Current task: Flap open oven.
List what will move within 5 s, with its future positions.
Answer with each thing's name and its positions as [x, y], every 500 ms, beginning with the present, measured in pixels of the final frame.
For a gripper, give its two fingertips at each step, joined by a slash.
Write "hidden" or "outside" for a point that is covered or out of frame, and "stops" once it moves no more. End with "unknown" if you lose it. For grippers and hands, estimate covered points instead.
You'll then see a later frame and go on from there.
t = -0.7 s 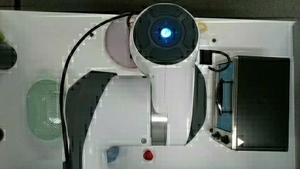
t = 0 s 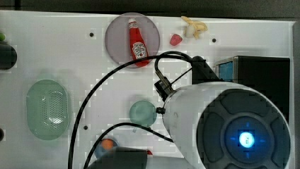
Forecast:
blue oven door with black handle: [225, 97] [225, 97] [225, 97] [225, 97] [225, 97] [225, 97] [225, 97] [222, 97] [209, 96] [199, 95] [199, 95]
gripper: [184, 119]/[166, 94] [179, 114]/[172, 104] [202, 116]/[196, 108] [224, 115]/[217, 110] [234, 106]/[225, 105] [234, 104]/[226, 103] [232, 102]/[224, 101] [224, 100]/[216, 99] [197, 95]/[190, 96] [183, 99]/[177, 99] [177, 95]/[172, 95]

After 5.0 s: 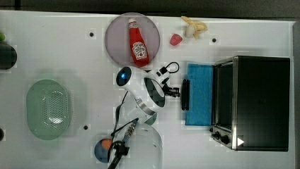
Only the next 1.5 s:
gripper: [177, 95]/[171, 94] [167, 79]/[160, 75] [171, 82]/[163, 75] [177, 103]/[169, 95]

